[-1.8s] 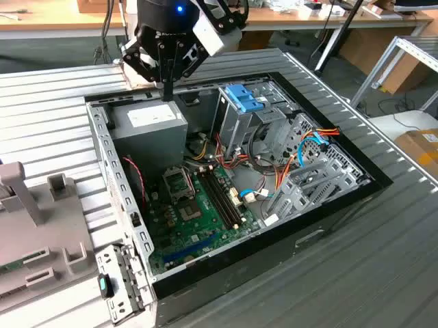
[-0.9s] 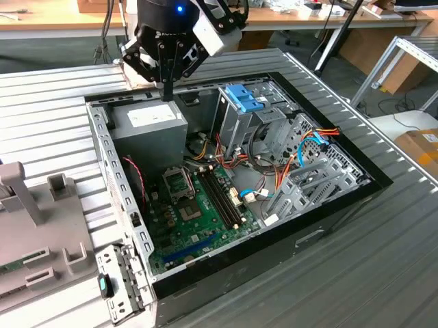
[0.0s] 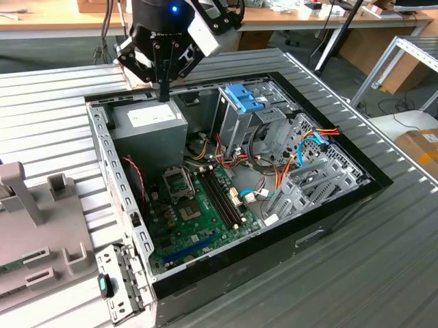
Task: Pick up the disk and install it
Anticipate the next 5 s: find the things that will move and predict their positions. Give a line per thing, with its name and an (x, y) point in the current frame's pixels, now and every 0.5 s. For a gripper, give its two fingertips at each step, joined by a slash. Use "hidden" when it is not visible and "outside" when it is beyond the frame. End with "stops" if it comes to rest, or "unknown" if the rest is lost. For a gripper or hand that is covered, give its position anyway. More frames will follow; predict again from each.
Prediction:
gripper: (162, 100)/(162, 100) (156, 101)/(156, 101) (152, 102)/(151, 102) (148, 103)/(148, 103) (145, 103)/(145, 103) (139, 104)/(139, 104) (133, 106)/(132, 106) (130, 106)/(130, 106) (124, 107)/(124, 107) stops

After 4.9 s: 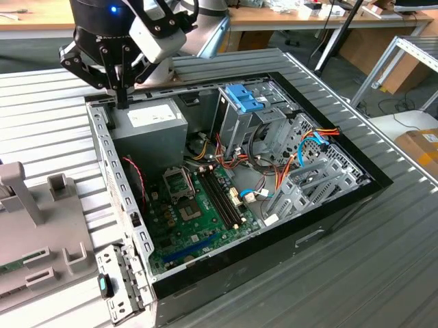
gripper: (122, 107)/(122, 108) (120, 108)/(120, 108) (120, 108)/(119, 108) (118, 108)/(118, 108) (116, 109)/(115, 109) (112, 109)/(112, 109) (110, 110)/(109, 110) (107, 110)/(107, 110) (104, 111)/(103, 111) (101, 111)/(101, 111) (97, 112)/(97, 112)

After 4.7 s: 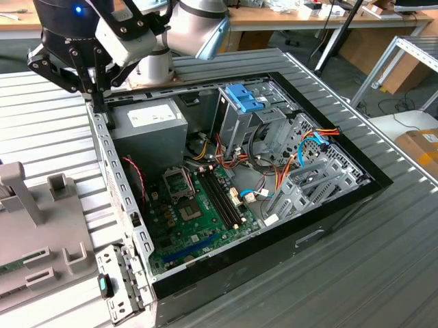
gripper: (100, 112)/(99, 112) (95, 113)/(94, 113) (85, 114)/(85, 114) (77, 116)/(76, 116) (68, 117)/(67, 118) (62, 119)/(61, 119) (51, 121)/(51, 121) (44, 122)/(43, 122) (40, 123)/(40, 123) (36, 123)/(35, 124) (32, 124)/(31, 124)

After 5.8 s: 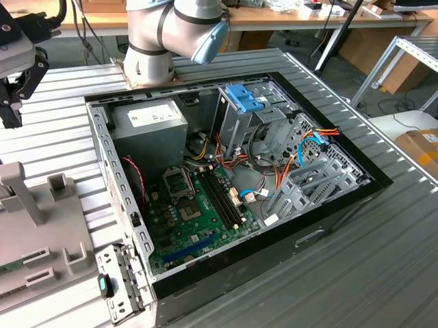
gripper: (18, 127)/(18, 127) (5, 129)/(4, 129) (3, 130)/(2, 130) (3, 130)/(2, 130) (0, 130)/outside outside outside outside outside outside outside

